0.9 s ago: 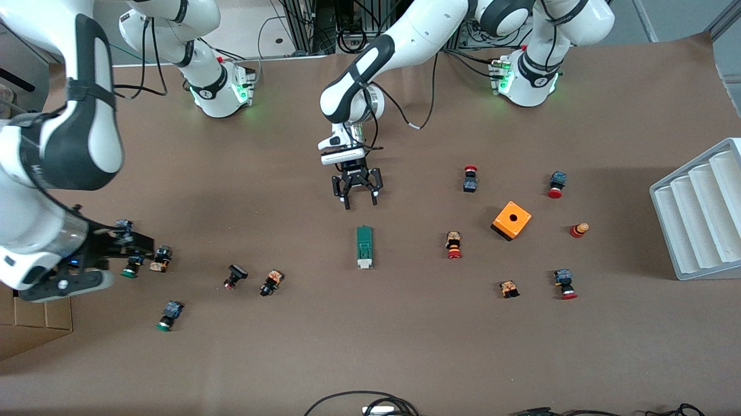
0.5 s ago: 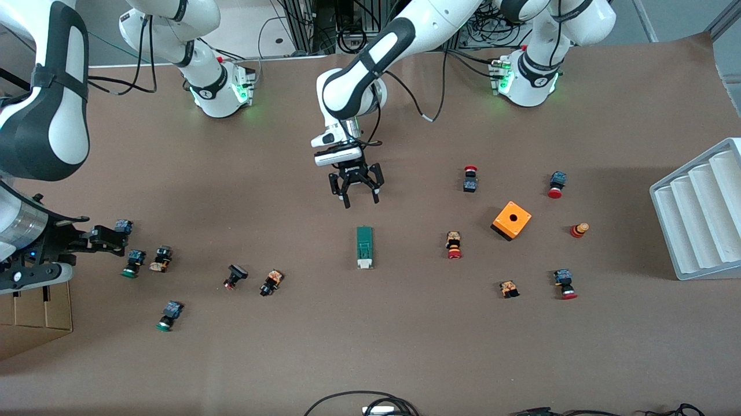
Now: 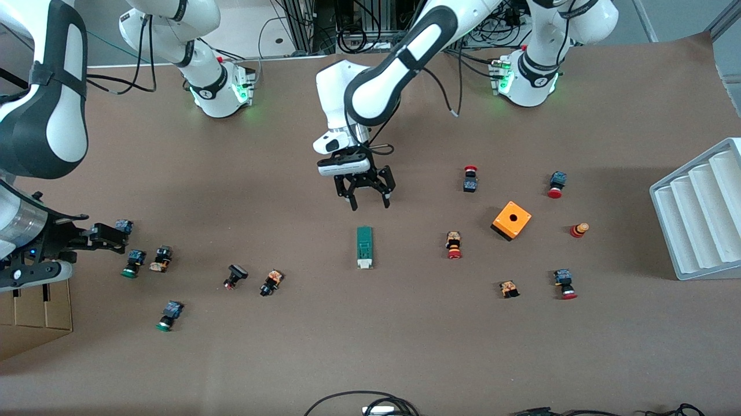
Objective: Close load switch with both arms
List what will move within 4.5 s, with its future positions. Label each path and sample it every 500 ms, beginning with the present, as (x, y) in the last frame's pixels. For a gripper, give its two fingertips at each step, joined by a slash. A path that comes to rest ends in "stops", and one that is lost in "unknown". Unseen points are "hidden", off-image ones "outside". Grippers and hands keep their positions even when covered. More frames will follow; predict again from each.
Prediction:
robot's left gripper: (357, 211)/(387, 208) (362, 207)/(393, 208) (379, 207)/(413, 213) (412, 199)/(449, 208) (460, 197)/(502, 208) (526, 201)/(572, 207) (577, 202)/(625, 204) (583, 188)/(629, 187) (581, 184)/(626, 184) (579, 183)/(624, 183)
robot's right gripper: (77, 258)/(122, 250) (84, 254)/(125, 253) (73, 241)/(114, 240) (73, 234)/(114, 233) (72, 233)/(111, 233) (73, 233)/(112, 233) (76, 240)/(118, 235) (77, 244)/(118, 238) stops

